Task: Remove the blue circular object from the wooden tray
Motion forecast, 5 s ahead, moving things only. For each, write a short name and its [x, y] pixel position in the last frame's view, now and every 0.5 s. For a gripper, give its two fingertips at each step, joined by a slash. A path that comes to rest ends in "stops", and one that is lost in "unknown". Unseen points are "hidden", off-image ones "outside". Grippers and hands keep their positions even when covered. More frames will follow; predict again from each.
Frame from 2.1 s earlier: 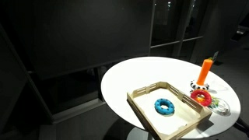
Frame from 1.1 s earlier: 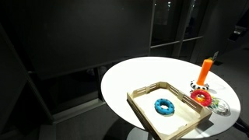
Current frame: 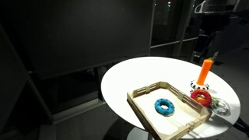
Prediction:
blue ring with dark dots: [165, 107] [165, 107] [165, 107] [165, 107] [165, 107] [165, 107] [165, 107] [165, 107] [165, 107] [165, 106] [166, 99]
gripper: [204, 58]/[197, 63] [200, 60]/[193, 65] [196, 67]/[190, 74] [184, 80]/[178, 89] [179, 87]/[173, 96] [178, 93]/[172, 101] [177, 95]/[172, 104] [176, 97]/[170, 105] [174, 97]/[168, 105] [171, 101]/[168, 104] [170, 96]/[167, 99]

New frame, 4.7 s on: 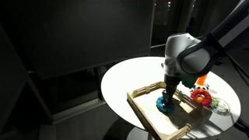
blue ring with dark dots: [165, 105] [167, 94] [177, 88] [187, 84] [191, 82] [192, 87] [191, 91] [189, 91] [185, 90] [182, 89] [182, 89]
gripper: [170, 100]/[168, 103] [171, 91]/[168, 94] [184, 84]/[180, 86] [194, 82]/[190, 84] [200, 81]/[195, 83] [201, 84]/[196, 86] [201, 85]/[192, 88] [201, 82]/[187, 88] [195, 84]/[184, 89] [201, 82]/[192, 88] [201, 69]/[192, 75]

